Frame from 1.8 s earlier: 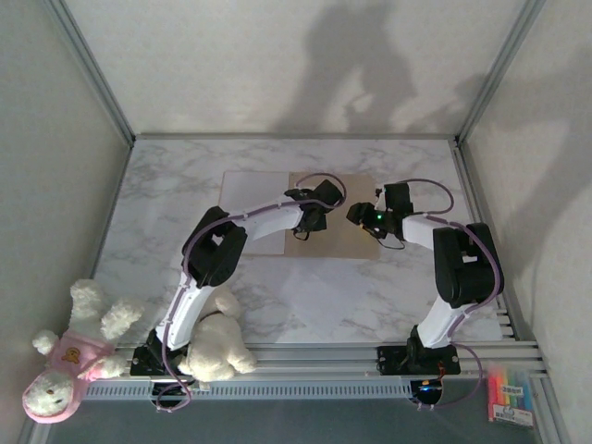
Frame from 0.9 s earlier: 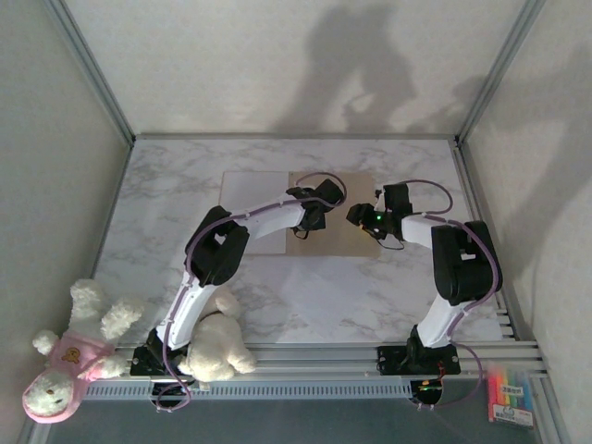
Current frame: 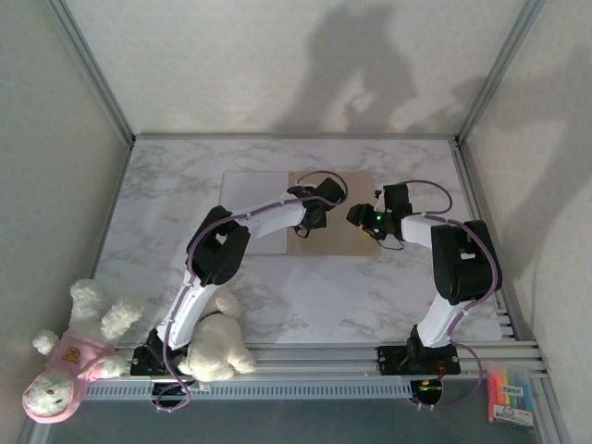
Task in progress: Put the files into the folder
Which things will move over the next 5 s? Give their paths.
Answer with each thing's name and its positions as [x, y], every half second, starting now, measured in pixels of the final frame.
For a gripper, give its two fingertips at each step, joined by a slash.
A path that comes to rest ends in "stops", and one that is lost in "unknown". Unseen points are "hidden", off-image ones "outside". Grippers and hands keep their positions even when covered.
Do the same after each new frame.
robot's left gripper: [302, 220]/[309, 219] [303, 220]/[308, 219] [304, 221]/[307, 220] [305, 222]/[307, 222] [306, 222]/[307, 222] [305, 218]/[307, 218] [300, 214]/[306, 213] [295, 205]/[300, 205] [297, 186]/[302, 185] [297, 182]/[303, 181] [283, 201]/[291, 200]
robot's right gripper: [349, 218]/[360, 226] [349, 218]/[360, 226] [349, 218]/[360, 226] [348, 217]/[360, 226] [348, 216]/[359, 225] [347, 216]/[359, 224] [346, 216]/[358, 224] [346, 216]/[358, 224] [346, 216]/[358, 224] [345, 216]/[357, 224] [345, 203]/[358, 212]

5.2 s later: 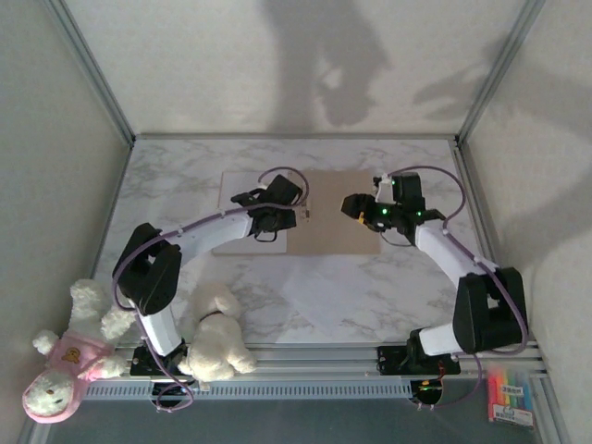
open brown folder with metal clip: [297, 212] [297, 212] [297, 212] [297, 212] [297, 212] [297, 212] [297, 212] [296, 210] [292, 206] [288, 202] [288, 202]
white paper sheet: [327, 289] [327, 289] [327, 289] [327, 289] [328, 285] [329, 279] [329, 276] [334, 275] [343, 274] [351, 274] [359, 274]
robot's left gripper: [278, 218]/[286, 217] [268, 224]/[275, 222] [282, 239]/[292, 237] [280, 266]/[290, 264] [284, 267]/[293, 265] [293, 264]/[301, 263] [314, 237]/[323, 237] [313, 231]/[321, 230] [303, 221]/[310, 220] [307, 221]/[317, 220] [323, 269]/[333, 270]
robot's right gripper: [341, 208]/[353, 216] [320, 256]/[333, 264] [321, 264]/[335, 271] [329, 279]/[343, 287] [335, 279]/[353, 286] [336, 264]/[353, 271] [335, 257]/[351, 264] [352, 254]/[367, 264] [371, 254]/[384, 267] [371, 252]/[384, 266] [371, 230]/[385, 243]

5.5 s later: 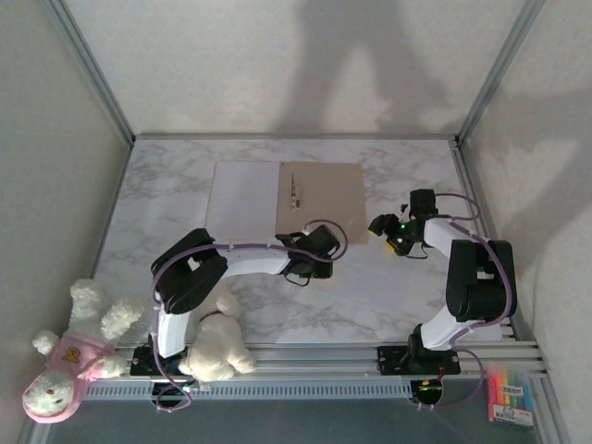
white paper sheet: [368, 274] [370, 267] [366, 265] [366, 264] [368, 264] [361, 266] [345, 271] [324, 275] [317, 275] stops
robot's left gripper: [318, 269]/[326, 269] [322, 243]/[330, 243] [325, 234]/[335, 235] [338, 239]/[350, 240] [366, 270]/[375, 271] [359, 288]/[367, 289] [318, 305]/[326, 307] [280, 292]/[296, 292] [254, 273]/[274, 265] [255, 267]/[272, 260] [256, 267]/[272, 261]
robot's right gripper: [371, 231]/[385, 244] [383, 240]/[397, 254] [380, 258]/[392, 272] [374, 266]/[387, 280] [409, 235]/[421, 252] [405, 226]/[416, 244] [377, 236]/[390, 251] [346, 239]/[361, 250] [323, 243]/[339, 251] [317, 243]/[333, 250] [318, 248]/[334, 256]

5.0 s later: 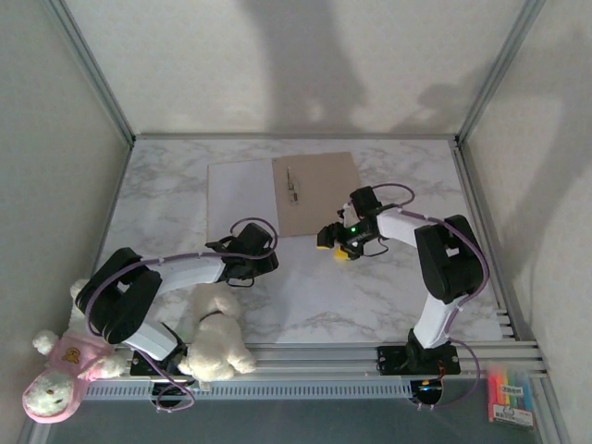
open brown folder with metal clip: [285, 196] [285, 196] [285, 196] [285, 196] [285, 196] [284, 196] [284, 196] [283, 196] [280, 195] [272, 191] [268, 190]
white paper sheet: [314, 275] [314, 275] [316, 274] [322, 270] [330, 264] [341, 254] [347, 247] [347, 249] [345, 258] [344, 267] [344, 268]
robot's left gripper: [256, 267]/[272, 261] [260, 265]/[276, 260] [264, 263]/[281, 259] [278, 257]/[294, 254] [301, 247]/[317, 245] [317, 240]/[333, 239] [322, 202]/[338, 200] [314, 204]/[329, 202] [294, 205]/[309, 202] [286, 200]/[301, 196] [284, 199]/[301, 196]
robot's right gripper: [318, 247]/[333, 255] [324, 261]/[340, 270] [331, 272]/[347, 281] [337, 278]/[355, 287] [363, 257]/[379, 270] [362, 232]/[377, 246] [354, 207]/[367, 220] [355, 211]/[368, 224] [356, 225]/[369, 239] [359, 247]/[373, 261] [359, 255]/[374, 269]

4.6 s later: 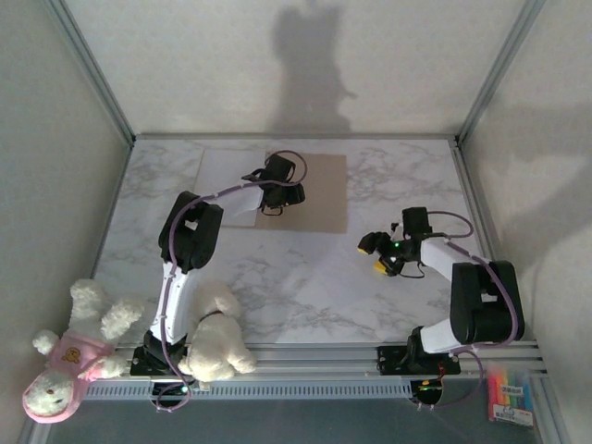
white paper sheet: [344, 268] [344, 268] [344, 268] [350, 264] [365, 259] [379, 255] [387, 254] stops
robot's left gripper: [284, 200]/[299, 196] [287, 198]/[304, 195] [301, 239]/[316, 235] [314, 238]/[328, 235] [340, 227]/[354, 226] [360, 229]/[374, 231] [351, 231]/[369, 232] [353, 241]/[371, 239] [352, 244]/[369, 242] [352, 246]/[369, 244] [353, 246]/[374, 243]
robot's right gripper: [360, 250]/[374, 264] [359, 251]/[375, 265] [364, 220]/[379, 235] [371, 217]/[385, 232] [384, 219]/[397, 236] [398, 225]/[411, 244] [409, 229]/[421, 248] [408, 234]/[418, 250] [407, 236]/[415, 251] [404, 239]/[412, 253] [403, 238]/[410, 252]

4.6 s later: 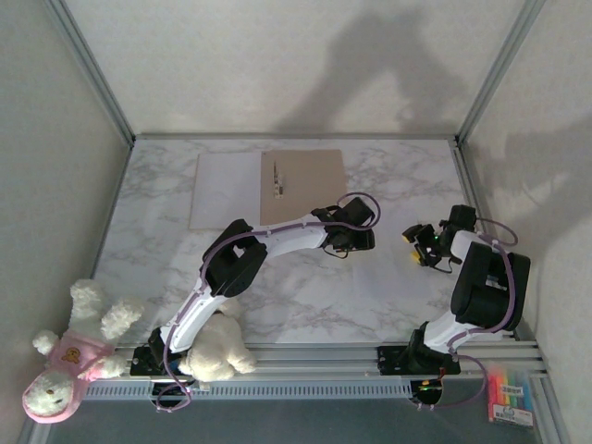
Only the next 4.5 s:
white paper sheet: [388, 253] [388, 252] [386, 250] [381, 250] [376, 247] [361, 228] [347, 209] [337, 193] [331, 184] [336, 183]
robot's left gripper: [352, 246]/[369, 244] [353, 246]/[375, 243] [354, 246]/[381, 242] [355, 246]/[381, 242] [356, 246]/[375, 243] [366, 249]/[378, 247] [353, 222]/[363, 219] [330, 190]/[339, 186] [326, 177]/[335, 173] [328, 175]/[336, 172]
robot's right gripper: [404, 238]/[412, 252] [402, 238]/[409, 252] [398, 237]/[404, 251] [391, 237]/[396, 251] [389, 240]/[394, 255] [396, 219]/[402, 236] [394, 203]/[398, 219] [381, 188]/[382, 204] [372, 177]/[371, 192] [362, 179]/[360, 190]

